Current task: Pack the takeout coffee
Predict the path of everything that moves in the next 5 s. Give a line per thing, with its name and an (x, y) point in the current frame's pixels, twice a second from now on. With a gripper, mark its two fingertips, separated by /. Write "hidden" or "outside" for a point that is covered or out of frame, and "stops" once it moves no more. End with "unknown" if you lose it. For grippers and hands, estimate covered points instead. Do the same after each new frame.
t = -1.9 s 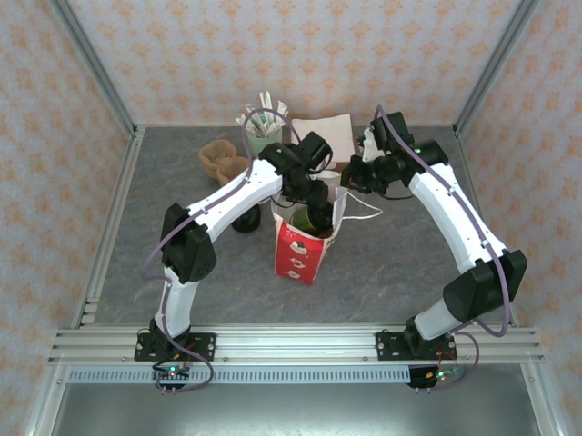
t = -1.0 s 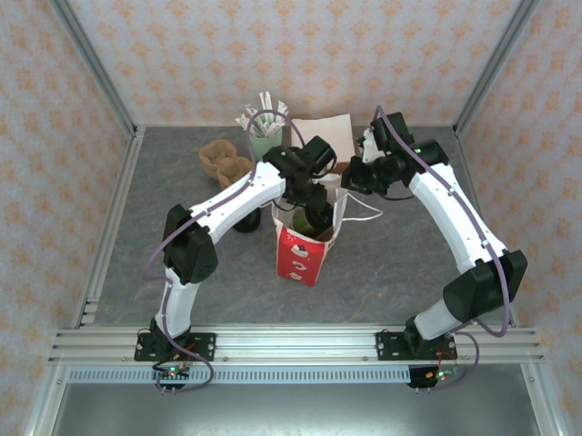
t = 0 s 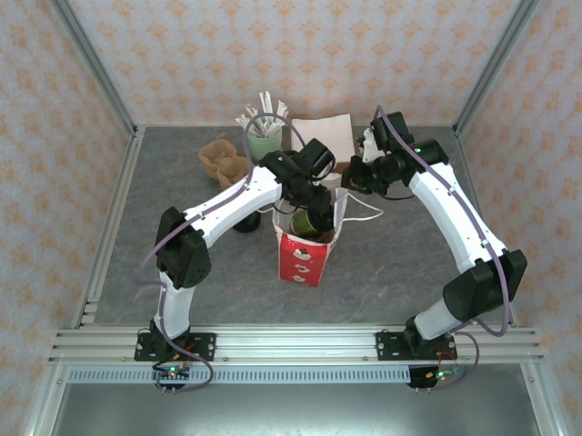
green coffee cup with black lid: (312, 221) (310, 219) (307, 218) (303, 217) (304, 217) (306, 218) (307, 217) (307, 216) (306, 215) (303, 215) (299, 215)
robot's left gripper: (308, 202)/(322, 206) (302, 205)/(314, 208) (292, 201)/(299, 202) (290, 203)/(296, 204) (288, 201)/(302, 203) (294, 200)/(310, 203) (305, 201)/(320, 204) (308, 201)/(326, 205) (301, 199)/(323, 206) (289, 200)/(315, 209) (289, 204)/(312, 212)

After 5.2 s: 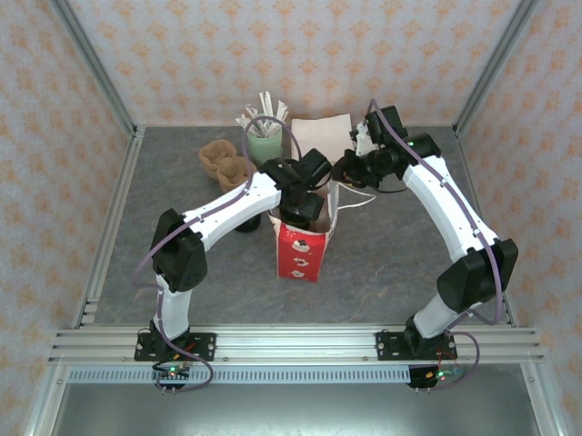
red and white paper bag: (303, 226) (303, 226) (301, 225) (302, 225) (298, 224) (295, 223) (291, 222) stops
green coffee cup with black lid: (298, 215) (297, 214) (296, 213) (296, 214) (290, 214) (286, 212) (283, 212) (282, 215) (285, 215) stops
robot's left gripper: (290, 204)/(311, 211) (291, 202)/(307, 207) (294, 201)/(309, 204) (293, 199)/(310, 202) (282, 197)/(307, 203) (273, 195)/(306, 204) (270, 200)/(302, 209) (271, 202)/(302, 208) (274, 201)/(302, 206) (275, 199)/(300, 203) (281, 198)/(298, 201)

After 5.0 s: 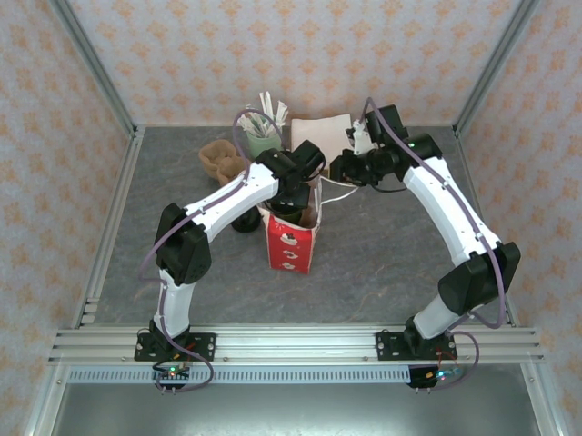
robot's left gripper: (281, 198)/(298, 201) (283, 198)/(300, 200) (283, 198)/(300, 200) (276, 191)/(304, 194) (268, 195)/(301, 200) (264, 200)/(297, 204) (273, 197)/(297, 198) (273, 197)/(298, 198) (276, 197)/(298, 198) (279, 199)/(299, 200) (277, 194)/(298, 193)
robot's right gripper: (330, 176)/(337, 177) (325, 170)/(339, 175) (319, 173)/(334, 178) (313, 182)/(325, 185) (317, 183)/(322, 185) (317, 185)/(319, 186) (317, 185)/(318, 186) (317, 185)/(319, 185) (318, 185)/(320, 185) (318, 184)/(320, 185) (322, 190)/(323, 190)

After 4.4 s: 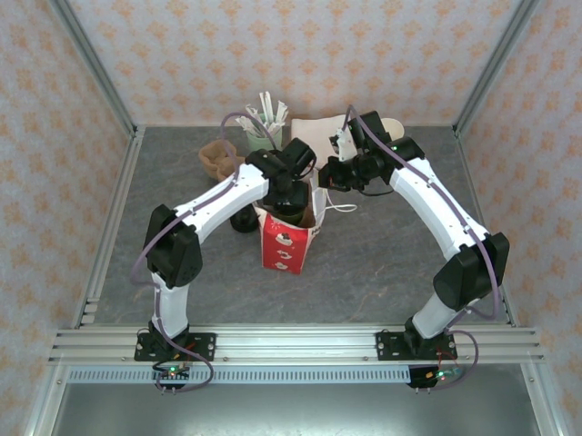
red and white paper bag: (289, 220) (292, 216) (294, 212) (296, 211) (298, 213) (300, 215) stops
green coffee cup with black lid: (289, 211) (292, 206) (294, 201) (299, 198) (303, 197) (306, 201) (309, 207) (309, 210) stops
robot's left gripper: (278, 199)/(299, 200) (279, 193)/(300, 192) (277, 190)/(298, 189) (283, 184)/(303, 184) (286, 184)/(307, 182) (290, 190)/(310, 189) (296, 195)/(316, 194) (300, 195)/(319, 198) (296, 193)/(315, 198) (297, 195)/(317, 200) (292, 196)/(320, 203)
robot's right gripper: (318, 184)/(320, 185) (321, 188)/(322, 188) (323, 182)/(324, 182) (322, 181)/(323, 181) (322, 182)/(322, 182) (323, 187)/(324, 187) (330, 188)/(330, 188) stops

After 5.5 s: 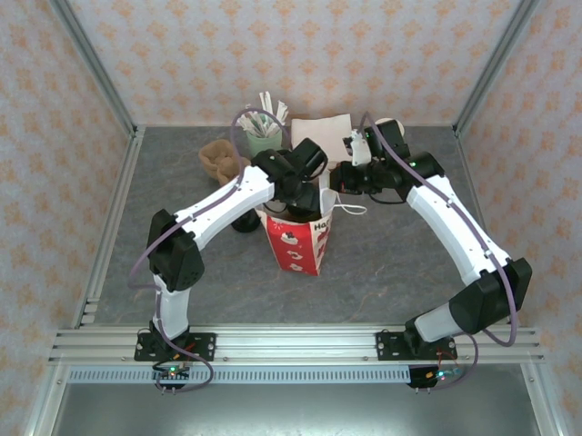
paper-wrapped straw: (268, 114) (268, 114) (268, 114) (268, 114) (268, 114) (268, 114) (269, 112) (270, 109) (261, 108) (281, 178) hidden
robot's left gripper: (283, 195)/(313, 202) (277, 193)/(308, 200) (285, 188)/(317, 193) (287, 164)/(317, 164) (223, 110)/(248, 101) (242, 117)/(260, 113) (250, 116)/(263, 114) (256, 104)/(257, 104) (234, 89)/(234, 89) (275, 170)/(275, 170) (280, 187)/(295, 199)
robot's right gripper: (330, 184)/(332, 184) (329, 182)/(330, 182) (336, 186)/(337, 186) (332, 182)/(339, 183) (333, 167)/(349, 169) (339, 168)/(352, 171) (349, 152)/(363, 155) (354, 135)/(367, 138) (338, 126)/(351, 127) (321, 130)/(337, 130) (312, 144)/(332, 143)

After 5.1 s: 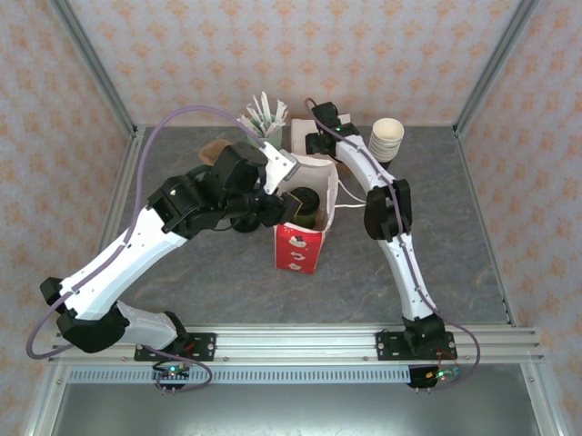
white paper napkin: (323, 139) (323, 139) (322, 137) (326, 112) (331, 87) (334, 86) (291, 155) (296, 180) (304, 196) (306, 202) (306, 202)
robot's left gripper: (277, 186)/(295, 201) (264, 180)/(285, 197) (262, 180)/(283, 196) (261, 181)/(283, 197) (254, 175)/(279, 190) (235, 172)/(265, 176) (248, 175)/(273, 176) (261, 179)/(281, 181) (267, 182)/(282, 183) (269, 183)/(280, 184) (264, 180)/(279, 181)
robot's right gripper: (312, 146)/(333, 144) (311, 149)/(333, 147) (314, 148)/(328, 147) (319, 136)/(325, 135) (334, 86)/(335, 86) (353, 90)/(354, 91) (307, 170)/(308, 171) (310, 191)/(311, 192) (309, 204)/(312, 205) (310, 186)/(323, 190) (296, 182)/(306, 185)

